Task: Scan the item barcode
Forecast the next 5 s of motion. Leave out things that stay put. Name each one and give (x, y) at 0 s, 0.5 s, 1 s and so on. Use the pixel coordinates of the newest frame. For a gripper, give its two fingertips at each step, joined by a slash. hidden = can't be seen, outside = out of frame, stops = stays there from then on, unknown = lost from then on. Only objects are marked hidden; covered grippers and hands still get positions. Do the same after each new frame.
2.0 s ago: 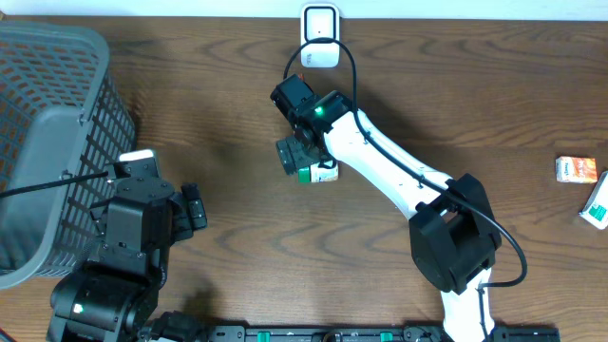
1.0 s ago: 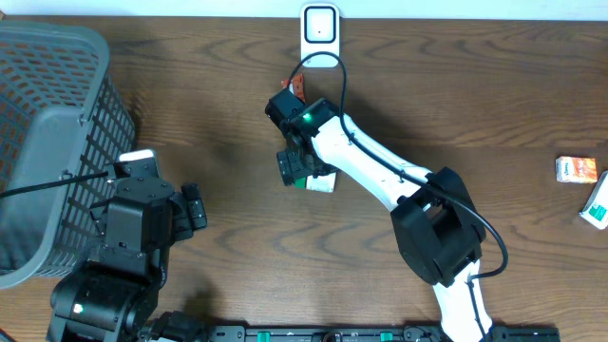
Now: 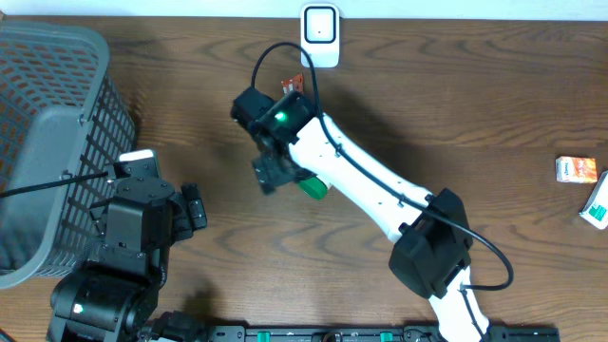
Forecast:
white jar with green lid: (323, 179) (323, 179) hidden hidden hidden (321, 180) (321, 179) (315, 180) (287, 188) (259, 196) (248, 199)
robot's right gripper: (273, 183)/(319, 168) (270, 174)/(313, 195) (285, 173)/(323, 197) (292, 175)/(330, 196) (296, 181)/(328, 198) (303, 175)/(333, 190) (304, 178)/(333, 191) (303, 184)/(325, 192) (266, 195)/(288, 209) (246, 178)/(268, 199) (257, 180)/(291, 200)

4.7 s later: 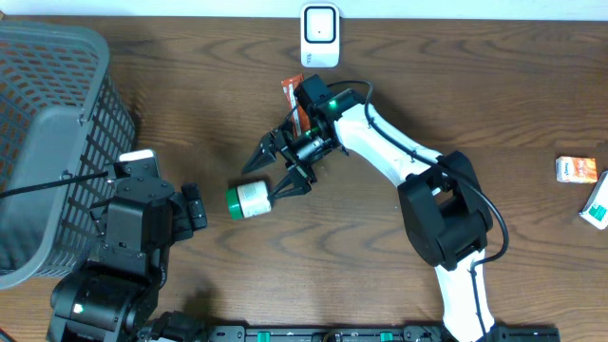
white jar with green lid: (248, 199) (248, 198) (248, 198) (248, 198) (249, 198) (250, 199) (250, 197) (256, 196) (253, 187) (240, 192) (223, 251)
robot's left gripper: (124, 201)/(183, 187) (124, 201)/(183, 187) (137, 178)/(195, 165) (211, 196)/(258, 191) (234, 184)/(270, 208) (233, 178)/(259, 211) (225, 198)/(250, 222) (230, 205)/(249, 221) (224, 193)/(252, 201) (219, 212)/(249, 204) (202, 277)/(236, 263)
robot's right gripper: (244, 173)/(267, 196) (274, 189)/(314, 198) (303, 174)/(346, 174) (380, 139)/(427, 149) (385, 140)/(432, 150) (385, 141)/(432, 151) (384, 138)/(431, 148) (384, 138)/(430, 147) (377, 137)/(424, 145) (376, 137)/(423, 145) (375, 131)/(421, 138)

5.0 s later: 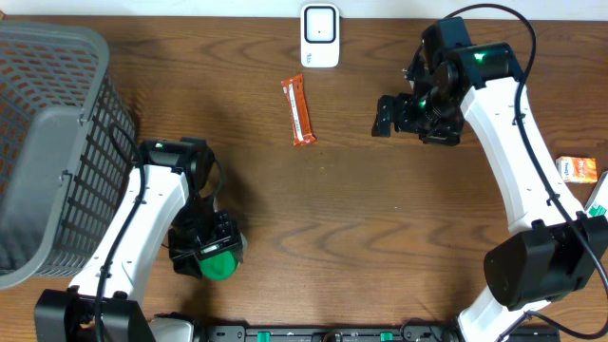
white jar with green lid: (222, 255) (236, 236) (249, 218) (257, 227) (256, 247) (256, 251) (257, 251) (257, 251) (257, 251) hidden hidden
robot's left gripper: (202, 278)/(236, 265) (217, 272)/(249, 259) (234, 232)/(265, 221) (230, 238)/(272, 223) (237, 215)/(281, 199) (228, 212)/(276, 204) (160, 197)/(214, 183) (110, 223)/(165, 197) (112, 233)/(167, 207) (113, 238)/(169, 213) (113, 238)/(169, 213)
robot's right gripper: (375, 131)/(421, 138) (375, 130)/(421, 137) (374, 129)/(420, 136) (374, 129)/(420, 136) (374, 129)/(420, 136) (370, 134)/(416, 141) (291, 183)/(339, 184) (227, 240)/(271, 249) (224, 254)/(263, 275) (227, 264)/(256, 283) (235, 257)/(262, 272)

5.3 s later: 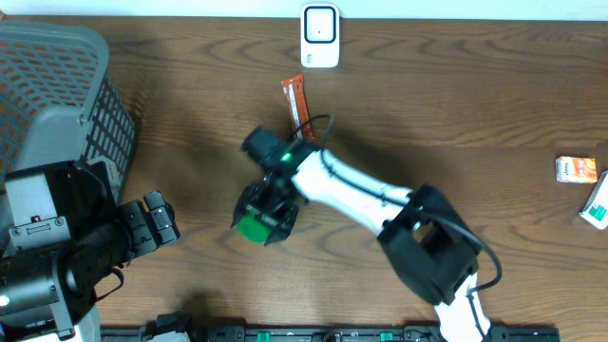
white jar with green lid: (258, 220) (269, 196) (269, 198) (273, 197) (276, 197) hidden hidden hidden hidden hidden (275, 204)
robot's left gripper: (113, 238)/(169, 213) (113, 238)/(169, 213) (113, 237)/(169, 213) (112, 230)/(167, 206) (107, 226)/(163, 202) (107, 225)/(163, 201) (98, 232)/(156, 207) stops
robot's right gripper: (235, 225)/(262, 241) (242, 196)/(264, 215) (252, 203)/(289, 225) (266, 202)/(309, 190) (279, 197)/(303, 159) (263, 215)/(292, 178) (246, 206)/(293, 212) (256, 208)/(291, 217) (260, 207)/(288, 213) (263, 203)/(291, 208) (264, 213)/(289, 218)

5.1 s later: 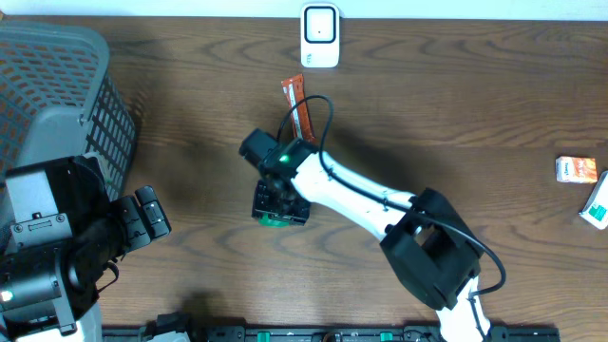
white jar with green lid: (275, 204) (268, 220) (264, 240) (259, 261) (258, 257) (258, 257) (258, 257) (258, 257) (258, 257) (261, 256) (248, 245)
robot's left gripper: (97, 233)/(155, 208) (98, 236)/(156, 211) (98, 236)/(156, 211) (98, 236)/(156, 211) (98, 236)/(156, 211) (98, 236)/(156, 211) (85, 233)/(145, 208) stops
robot's right gripper: (259, 218)/(285, 223) (256, 224)/(280, 235) (269, 232)/(292, 241) (282, 232)/(323, 240) (277, 221)/(319, 199) (254, 224)/(278, 186) (245, 270)/(256, 227) (238, 272)/(248, 228) (238, 278)/(246, 235) (237, 268)/(242, 239) (239, 265)/(244, 238)

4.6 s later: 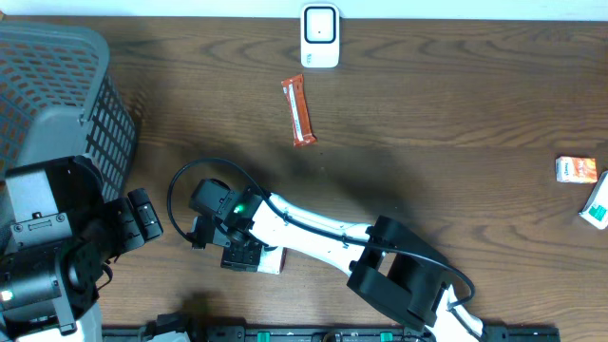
white jar with green lid: (261, 256) (245, 242) (230, 228) (221, 217) (213, 206) (207, 198) stops
robot's left gripper: (83, 236)/(143, 211) (83, 236)/(143, 211) (83, 236)/(143, 211) (83, 236)/(143, 211) (83, 236)/(143, 211) (83, 236)/(143, 211) (83, 236)/(143, 211) (83, 236)/(143, 211) (83, 236)/(143, 211) (68, 228)/(131, 205) (108, 178)/(165, 163)
robot's right gripper: (238, 268)/(243, 240) (237, 263)/(242, 236) (206, 229)/(215, 203) (212, 225)/(223, 199) (191, 209)/(202, 183) (189, 201)/(202, 176) (195, 206)/(212, 180) (217, 227)/(240, 189) (210, 202)/(254, 186) (226, 182)/(271, 185) (349, 104)/(390, 122)

